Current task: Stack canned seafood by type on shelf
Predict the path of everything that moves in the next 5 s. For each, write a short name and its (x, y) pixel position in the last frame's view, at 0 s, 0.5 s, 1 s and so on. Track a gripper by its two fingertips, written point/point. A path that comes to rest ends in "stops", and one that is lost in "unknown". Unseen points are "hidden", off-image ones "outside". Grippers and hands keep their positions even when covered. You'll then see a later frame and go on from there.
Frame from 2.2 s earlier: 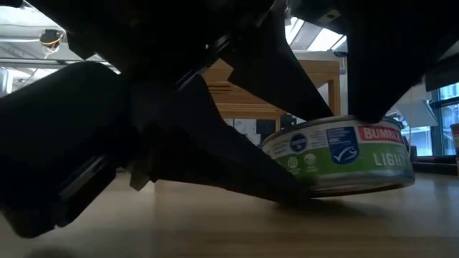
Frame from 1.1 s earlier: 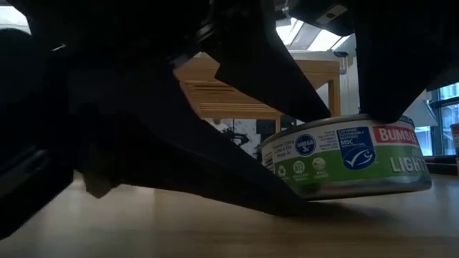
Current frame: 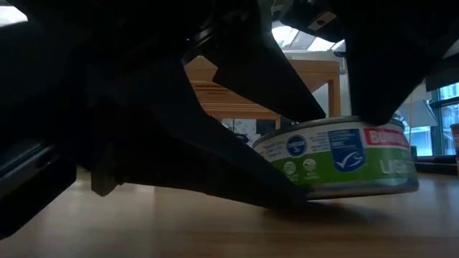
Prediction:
green Bumble Bee tuna can: (335, 158) (331, 159) (333, 160) (335, 157) (333, 143) (338, 143) (349, 143) (348, 135) (343, 96) (290, 13) (224, 2)
robot's left gripper: (322, 124)/(301, 206) (321, 125)/(302, 204) (318, 129)/(293, 211) (320, 126)/(290, 213) (321, 112)/(297, 194) (317, 125)/(299, 179) (315, 130)/(302, 170) (316, 129)/(304, 168) (315, 76)/(309, 105) outside/(270, 4) outside
robot's right gripper: (361, 120)/(361, 120) (358, 123)/(358, 123) (363, 124)/(363, 124) (369, 114)/(369, 114) (352, 85)/(352, 85) (353, 86)/(353, 86) (375, 84)/(370, 85) (429, 63)/(374, 76) outside outside outside

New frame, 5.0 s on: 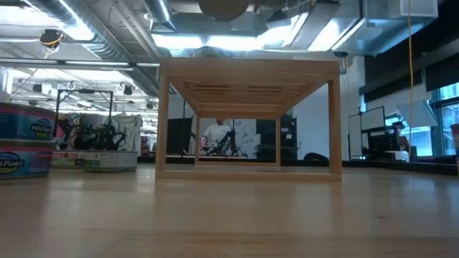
green Bumble Bee tuna can: (224, 2) (216, 26) (208, 36) (209, 39) (211, 40) stops
robot's left gripper: outside (212, 18)/(210, 26) (204, 30)/(202, 38) (206, 37)/(202, 45) (206, 37)/(201, 48) (208, 35)/(202, 48) (214, 37)/(208, 49) stops
robot's right gripper: outside (371, 2)/(357, 8) (372, 14)/(358, 19) (371, 13)/(357, 18) (371, 13)/(357, 18) (371, 14)/(357, 18) (372, 14)/(357, 18) (372, 14)/(357, 18) (371, 12)/(357, 17) (371, 12)/(357, 17) (383, 12)/(365, 18)

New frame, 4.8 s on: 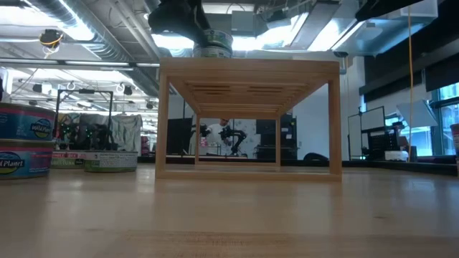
robot's left gripper: (212, 36)/(209, 46) (212, 36)/(209, 46) (212, 38)/(208, 47) (210, 38)/(208, 48) (211, 33)/(208, 45) (213, 24)/(208, 36) (212, 4)/(205, 13) (208, 3)/outside (216, 37)/(211, 41) (221, 61)/(213, 71) (221, 61)/(213, 72)
robot's right gripper: (373, 12)/(358, 17) (392, 11)/(371, 19) (392, 11)/(371, 19) (392, 11)/(371, 19) (391, 11)/(371, 19) (392, 11)/(371, 19) (394, 11)/(373, 19) outside outside outside outside

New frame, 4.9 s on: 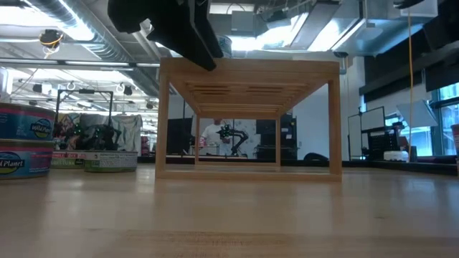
blue and pink seafood can: (457, 140) (456, 140) (453, 142) (453, 128) stops
robot's left gripper: (221, 61)/(213, 72) (221, 61)/(213, 72) (221, 61)/(213, 72) (227, 58)/(220, 67) stops
robot's right gripper: outside outside outside outside outside outside outside outside/(452, 58) outside/(428, 68) outside/(436, 88) outside/(437, 104)

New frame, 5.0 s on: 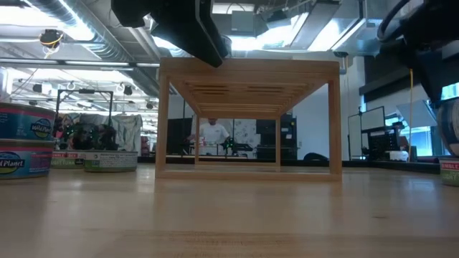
blue and pink seafood can: (453, 128) (453, 128) (455, 128) (419, 86) (383, 45) (347, 4) (301, 18) (274, 28) (270, 35) (267, 40) (264, 44)
robot's left gripper: (226, 57)/(220, 65) (226, 57)/(220, 65) (226, 57)/(220, 65) (226, 57)/(220, 66) (223, 48)/(213, 56) (246, 11)/(242, 18) outside/(254, 6) (269, 6)/(282, 9) (268, 15)/(281, 20) (266, 6)/(282, 12) (260, 22)/(274, 29)
robot's right gripper: outside/(437, 104) outside/(440, 115) outside/(455, 116) outside outside/(443, 56) outside outside/(301, 15) (275, 19)/(279, 35) (271, 26)/(275, 42) (268, 31)/(272, 47) (266, 31)/(270, 47)

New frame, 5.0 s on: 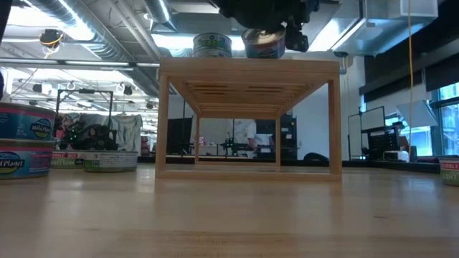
robot's left gripper: (260, 22)/(274, 29) (259, 24)/(273, 32) (259, 26)/(273, 34) stops
robot's right gripper: (266, 31)/(270, 47) (265, 32)/(271, 50) (266, 34)/(272, 52) (275, 41)/(278, 57) (277, 38)/(279, 55) (276, 33)/(279, 50) (275, 27)/(280, 47) (274, 27)/(280, 49) (279, 38)/(287, 58) (279, 42)/(288, 61) (282, 43)/(286, 61)

